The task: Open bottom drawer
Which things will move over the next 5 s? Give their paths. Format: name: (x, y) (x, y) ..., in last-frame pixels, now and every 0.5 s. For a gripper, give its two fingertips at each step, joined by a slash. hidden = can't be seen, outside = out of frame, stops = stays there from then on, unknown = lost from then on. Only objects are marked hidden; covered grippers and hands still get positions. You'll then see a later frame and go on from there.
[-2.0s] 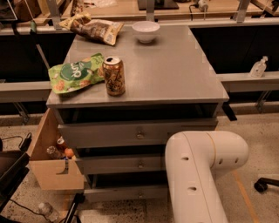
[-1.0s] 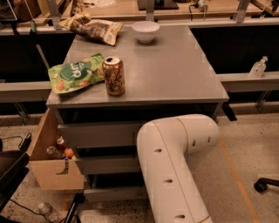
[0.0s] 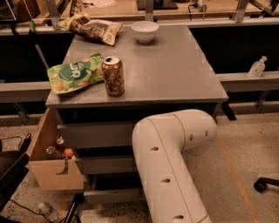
robot gripper: (160, 183)/(163, 190) (162, 183)/(164, 190) (167, 183)/(169, 190) (173, 187)/(174, 195) (178, 194)/(179, 202) (178, 195)/(179, 202) (175, 189)/(176, 196) (168, 177)/(169, 183) (166, 173)/(167, 179) (164, 176)/(165, 182) (163, 179)/(164, 185)

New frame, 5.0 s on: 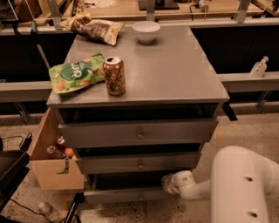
robot gripper: (163, 179)/(164, 185) (166, 182)/(168, 188) (167, 185)/(168, 191) (167, 185)/(168, 191) (166, 184)/(168, 189) (166, 181)/(167, 187) (165, 179)/(166, 185) (161, 178)/(162, 184) (157, 176)/(158, 183) (156, 178)/(157, 185) (156, 180)/(157, 187)

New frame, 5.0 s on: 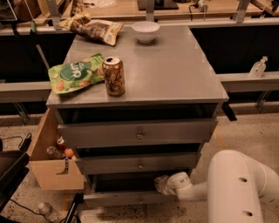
robot gripper: (156, 180)/(157, 187) (156, 180)/(157, 187) (156, 180)/(157, 187) (156, 180)/(157, 187) (156, 180)/(157, 187) (156, 176)/(157, 186) (158, 171)/(157, 191) (159, 172)/(157, 194) (155, 176)/(156, 194) (154, 178)/(155, 187) (154, 180)/(154, 186)

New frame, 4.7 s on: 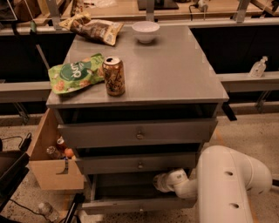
gray drawer with round knob: (139, 194) (139, 194) (139, 194) (140, 195) (140, 197) (140, 199) (140, 199) (140, 199) (140, 201) (140, 203) (141, 205)
robot gripper: (154, 179)/(154, 184) (155, 180)/(154, 187) (156, 180)/(154, 190) (156, 180)/(154, 193) (158, 179)/(155, 196) (159, 179)/(155, 199) (159, 181)/(157, 195) (158, 184)/(158, 191) (158, 188)/(156, 200) (157, 192)/(154, 209) (156, 192)/(150, 212)

